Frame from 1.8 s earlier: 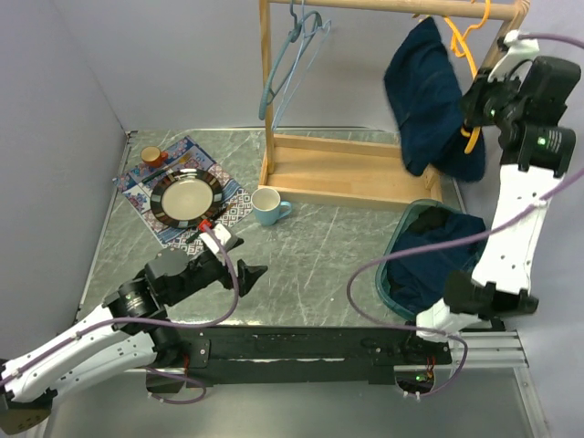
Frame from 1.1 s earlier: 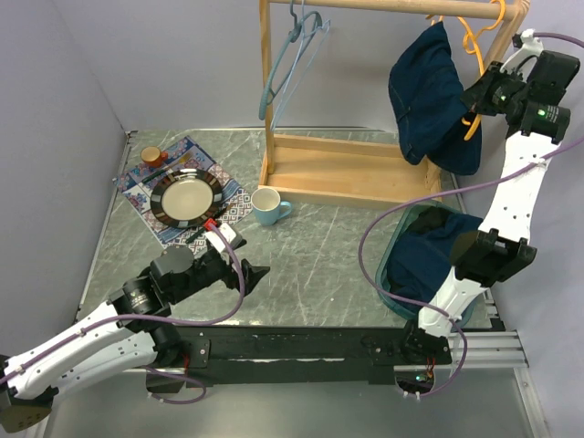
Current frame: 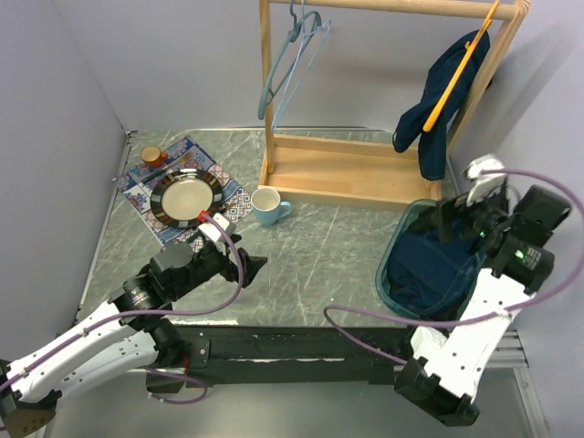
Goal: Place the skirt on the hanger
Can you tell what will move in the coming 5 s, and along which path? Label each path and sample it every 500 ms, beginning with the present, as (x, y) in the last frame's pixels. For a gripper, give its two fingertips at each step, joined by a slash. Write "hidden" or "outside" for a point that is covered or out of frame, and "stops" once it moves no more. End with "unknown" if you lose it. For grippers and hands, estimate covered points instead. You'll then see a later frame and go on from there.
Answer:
orange plastic hanger: (462, 67) (464, 67) (470, 69) (473, 69) (468, 69) stops
denim skirt with brass buttons: (433, 266) (431, 265) (437, 255) (389, 245) (334, 264) (317, 270) (329, 255) (310, 260) (301, 263) stops
robot's left gripper: (241, 237)/(266, 258) (241, 237)/(266, 258) (241, 237)/(266, 258) (240, 237)/(262, 261) (245, 242)/(265, 266) (231, 250)/(251, 267) (235, 250)/(256, 267) (236, 255)/(257, 268) (261, 306)/(287, 316) (253, 324)/(281, 336) (250, 323)/(266, 328)
robot's right gripper: (434, 215)/(470, 201) (411, 274)/(432, 257) (437, 235)/(437, 235) (405, 205)/(405, 205) (327, 227)/(327, 227) (315, 233)/(315, 233) (344, 217)/(344, 217) (292, 225)/(303, 208) (353, 294)/(353, 268) (350, 288)/(346, 265) (350, 284)/(349, 279)

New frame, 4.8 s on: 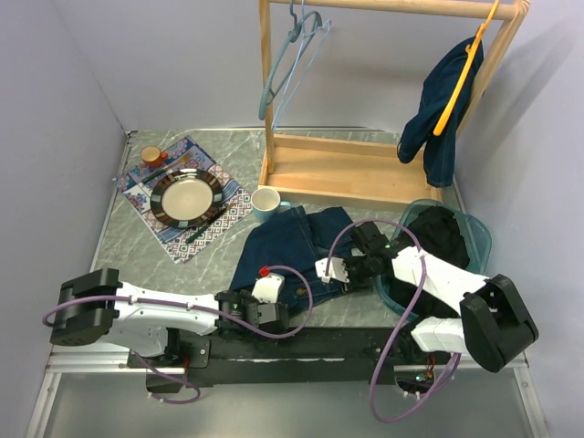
denim skirt with brass buttons: (297, 263) (295, 261) (292, 260) (292, 262) (300, 272) (304, 274) (304, 280) stops
robot's left gripper: (250, 323)/(274, 332) (252, 323)/(253, 323) (254, 277)/(254, 278) (222, 216)/(222, 216) (238, 232)/(239, 232) (237, 213)/(238, 213) (246, 272)/(256, 271) (232, 230)/(256, 237) (245, 116)/(269, 120) (282, 127)/(293, 128) (281, 99)/(298, 102)
robot's right gripper: (351, 289)/(348, 275) (349, 281)/(349, 281) (356, 229)/(356, 229) (408, 215)/(408, 215) (360, 204)/(360, 204) (349, 195)/(349, 195) (362, 269)/(363, 264) (348, 247)/(353, 228) (337, 252)/(342, 236) stops

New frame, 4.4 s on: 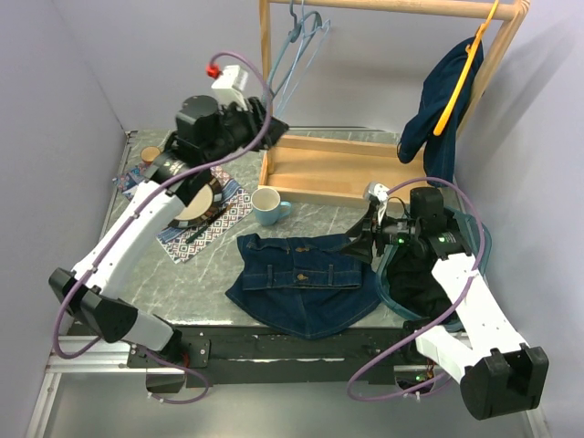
light blue wire hanger: (300, 64) (300, 64) (302, 62) (313, 58) (323, 48) (327, 88) (329, 143) (331, 194) (336, 194) (340, 196) (319, 233)
robot's left gripper: (277, 126)/(288, 127) (282, 100)/(298, 103) (282, 97)/(297, 100) (295, 96)/(295, 96) (304, 85)/(304, 85) (297, 112)/(297, 112) (281, 205)/(281, 205) (310, 234)/(310, 234) (323, 232)/(323, 232) (293, 239)/(319, 255) (249, 234)/(266, 273)
robot's right gripper: (339, 250)/(345, 234) (339, 250)/(344, 234) (339, 250)/(344, 235) (341, 249)/(346, 233) (342, 248)/(348, 233) (343, 249)/(349, 234) (351, 228)/(357, 209) (324, 200)/(339, 191) (310, 206)/(317, 206) (322, 219)/(322, 219) (321, 270)/(321, 270)

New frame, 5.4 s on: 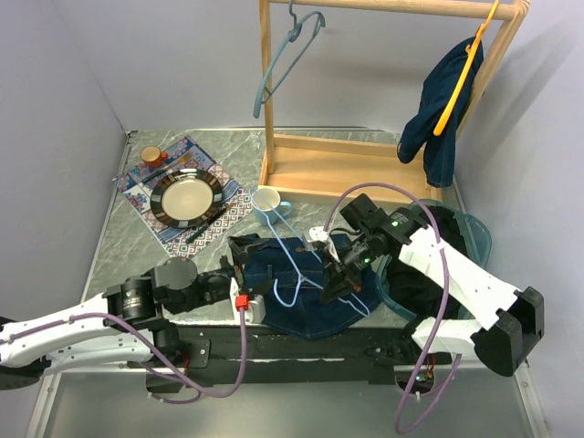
light blue wire hanger: (304, 264) (303, 276) (313, 276) (321, 277) (314, 273) (304, 276) (299, 276) (294, 276) (295, 275) (296, 271) (298, 270)
robot's left gripper: (269, 242)/(274, 280) (286, 247)/(285, 267) (280, 277)/(280, 278) (293, 292)/(293, 292) (285, 260)/(294, 284) (230, 233)/(251, 254) (251, 278)/(267, 282) (241, 285)/(261, 284) (243, 283)/(259, 282) (259, 272)/(259, 272) (254, 257)/(254, 257)
robot's right gripper: (320, 302)/(320, 302) (322, 310)/(322, 310) (329, 292)/(328, 290) (329, 281)/(325, 272) (325, 273)/(325, 273) (306, 274)/(306, 274) (292, 269)/(292, 269) (293, 272)/(293, 272) (295, 272)/(295, 272) (296, 268)/(296, 268) (304, 261)/(304, 261)

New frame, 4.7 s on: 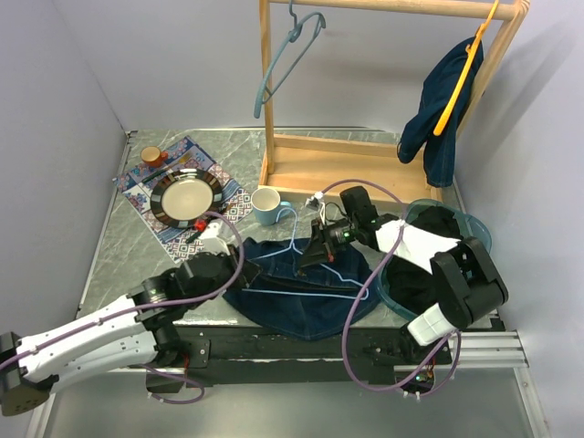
denim skirt with brass buttons: (302, 287) (295, 293) (289, 298) stops
light blue wire hanger: (296, 269) (299, 270) (301, 272) (297, 280) (295, 282) (295, 283) (296, 283) (296, 283) (294, 285) stops
robot's left gripper: (259, 266)/(259, 266) (248, 256)/(248, 256) (217, 275)/(217, 273) (216, 258)/(236, 249) (306, 289)/(325, 299) (316, 284)/(333, 290) (317, 286)/(323, 288) (318, 280)/(321, 281) (307, 289)/(323, 295) (313, 291)/(313, 292) (317, 278)/(317, 278)
robot's right gripper: (298, 264)/(298, 264) (307, 261)/(307, 261) (308, 267)/(308, 267) (307, 273)/(307, 273) (305, 277)/(305, 277) (306, 277)/(306, 277) (307, 276)/(307, 276) (307, 276)/(307, 276) (305, 280)/(305, 280) (302, 283)/(302, 283) (301, 277)/(301, 277)

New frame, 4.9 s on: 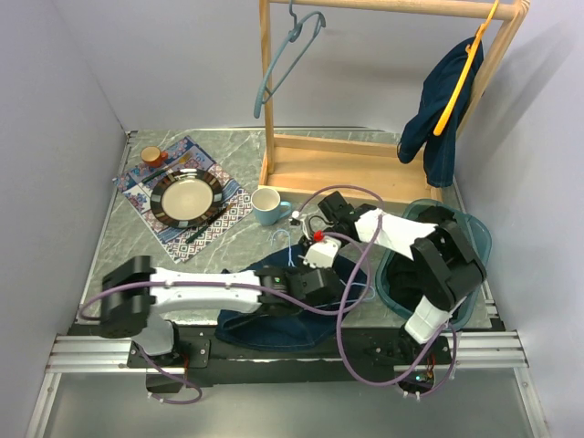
denim skirt with brass buttons: (290, 298) (292, 300) (294, 300) (298, 301) (302, 303) (303, 301) (303, 301) (307, 304) (310, 305) (309, 299) (333, 263)
light blue wire hanger: (292, 286) (288, 286) (287, 286) (290, 278) (301, 269) (304, 267) (304, 266) (307, 260) (314, 250) (322, 239) (341, 227)
robot's left gripper: (315, 282)/(315, 282) (318, 273)/(318, 273) (298, 253)/(298, 253) (293, 248)/(293, 248) (305, 278)/(305, 278) (304, 303)/(316, 323) (326, 287)/(350, 312) (329, 294)/(331, 296) (344, 311)/(345, 313) (325, 328)/(326, 330) (314, 331)/(320, 351)
robot's right gripper: (302, 280)/(302, 280) (297, 273)/(297, 273) (290, 280)/(290, 280) (288, 275)/(288, 275) (304, 256)/(304, 256) (311, 263)/(311, 263) (310, 263)/(310, 263) (311, 261)/(311, 261) (316, 255)/(316, 255) (325, 237)/(325, 237) (335, 216)/(335, 216)

